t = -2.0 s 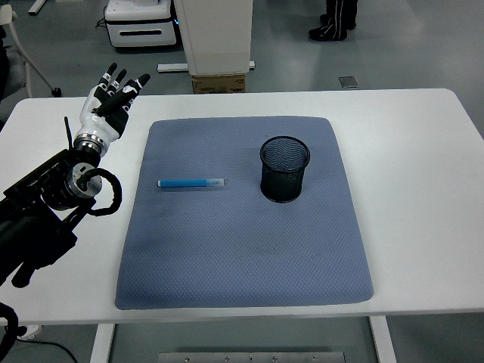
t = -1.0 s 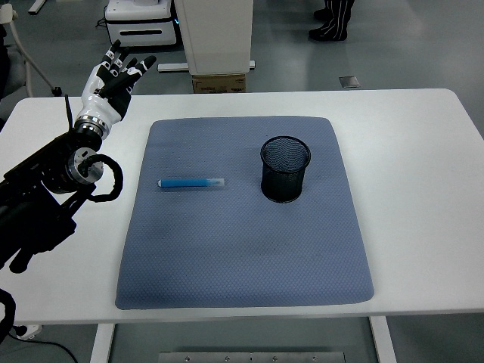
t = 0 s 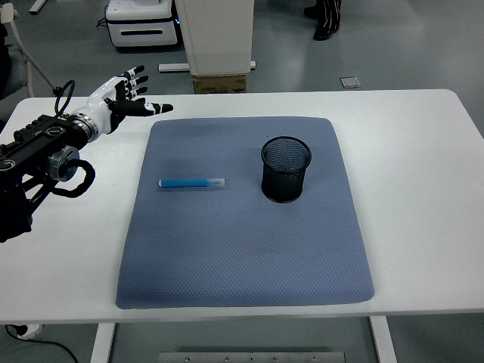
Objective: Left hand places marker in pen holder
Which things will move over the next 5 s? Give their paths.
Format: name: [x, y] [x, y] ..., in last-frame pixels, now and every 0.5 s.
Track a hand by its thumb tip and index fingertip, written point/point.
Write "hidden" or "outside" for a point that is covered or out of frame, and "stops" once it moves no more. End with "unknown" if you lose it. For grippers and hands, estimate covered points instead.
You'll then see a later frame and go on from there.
left robot hand: [172, 107]/[143, 67] [169, 134]/[154, 82] [151, 150]/[149, 90] [157, 147]/[163, 84] [159, 150]/[171, 90] [181, 171]/[198, 115] [192, 184]/[212, 128] [191, 192]/[210, 136] [195, 182]/[209, 125] [201, 189]/[214, 132] [211, 197]/[226, 142]

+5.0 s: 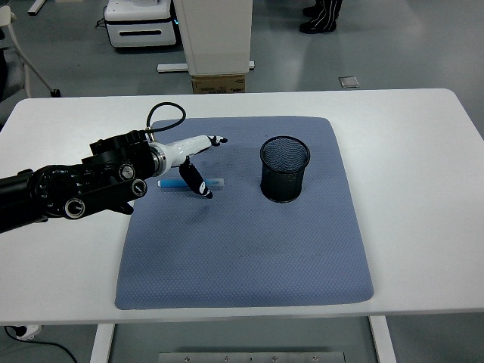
blue marker: [191, 183] [191, 183] [191, 183] [191, 183] [191, 183] [191, 182] [190, 179] [186, 152] [195, 115] [221, 94] [259, 88]
left robot hand: [211, 197]/[226, 141] [209, 196]/[225, 161] [208, 192]/[223, 168] [208, 190]/[220, 176] [207, 188]/[219, 178] [206, 188]/[216, 181] [204, 185]/[213, 178] [201, 157]/[209, 150] [211, 120]/[218, 110] [236, 94]/[244, 81] [273, 85]/[280, 71]

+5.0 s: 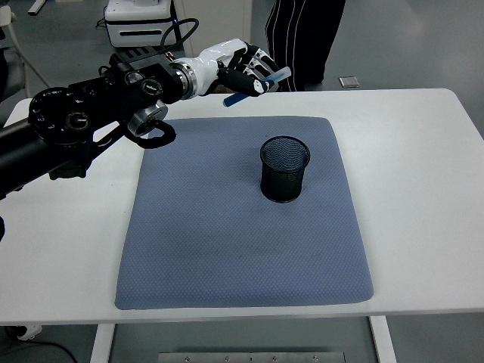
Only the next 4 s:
blue marker: [257, 87] [302, 102] [305, 118] [299, 158] [291, 163] [288, 166] stops
left robot hand: [271, 84]/[278, 70] [316, 99]/[325, 85] [319, 114]/[327, 100] [321, 119]/[331, 103] [310, 105]/[310, 72] [280, 82]/[264, 49] [231, 65]/[202, 42] [186, 69]/[154, 54] [169, 75]/[136, 66]

